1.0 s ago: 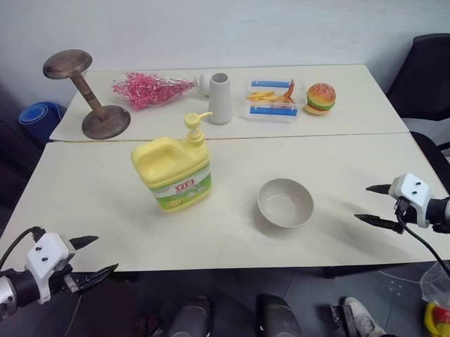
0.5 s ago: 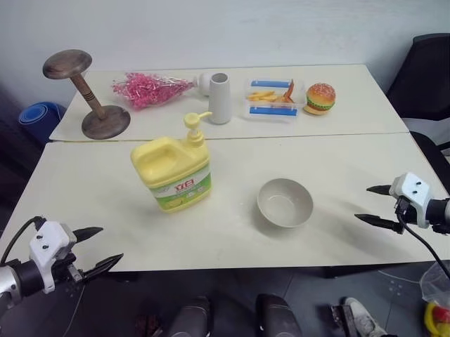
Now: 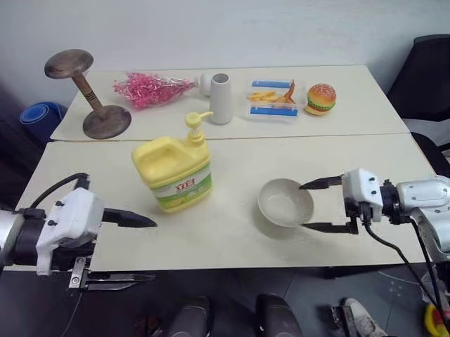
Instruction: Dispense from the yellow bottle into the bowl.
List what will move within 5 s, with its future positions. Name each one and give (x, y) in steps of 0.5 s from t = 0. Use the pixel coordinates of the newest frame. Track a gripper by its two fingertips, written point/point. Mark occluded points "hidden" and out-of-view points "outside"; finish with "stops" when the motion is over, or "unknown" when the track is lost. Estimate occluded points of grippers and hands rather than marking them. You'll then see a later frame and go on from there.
grey ceramic bowl: (285, 203) (283, 203) (283, 203) (279, 201) (261, 177) (237, 147) (216, 122) (202, 118) (199, 119) (195, 113) (193, 114)
yellow pump bottle: (175, 169) (172, 169) (172, 169) (172, 169) (167, 171) (161, 172) (147, 176) stops
left gripper: (157, 225)/(156, 277) (179, 228)/(169, 280) (179, 225)/(170, 277) (177, 220)/(169, 270) (171, 179)/(167, 214) (164, 130)/(164, 147) (165, 106)/(167, 112) (160, 112)/(161, 119) (157, 117)/(159, 124) stops
right gripper: (299, 187)/(301, 225) (281, 211)/(294, 244) (277, 220)/(285, 234) (282, 223)/(283, 228) (265, 197)/(264, 205) (243, 166)/(242, 175) (224, 141)/(222, 152) (212, 137)/(211, 148) (210, 138)/(208, 150) (205, 133)/(205, 145) (204, 134)/(204, 146)

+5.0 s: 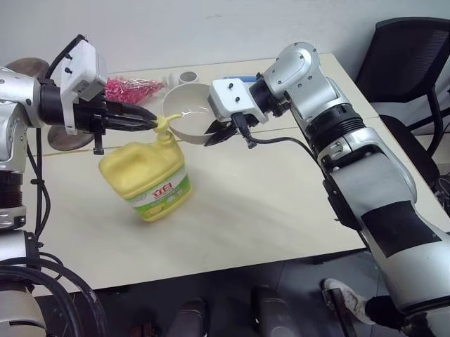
grey ceramic bowl: (193, 114) (194, 115) (193, 116) (193, 116) (193, 117) (194, 118) (194, 119) (198, 120) (198, 120) (196, 122) (202, 117)
left gripper: (157, 118)/(158, 126) (157, 121)/(158, 128) (159, 119)/(160, 125) (161, 116)/(162, 123) (161, 116)/(163, 123) (159, 115)/(160, 122) (157, 114)/(158, 121) (155, 115)/(157, 121) (157, 117)/(158, 123) (152, 118)/(153, 124) (147, 107)/(149, 119)
right gripper: (204, 134)/(204, 146) (205, 136)/(205, 147) (205, 136)/(204, 147) (205, 137)/(204, 148) (205, 138)/(205, 150) (205, 139)/(205, 150) (206, 140)/(206, 151) (209, 142)/(209, 152) (209, 142)/(209, 152) (207, 143)/(207, 153) (215, 138)/(215, 149)

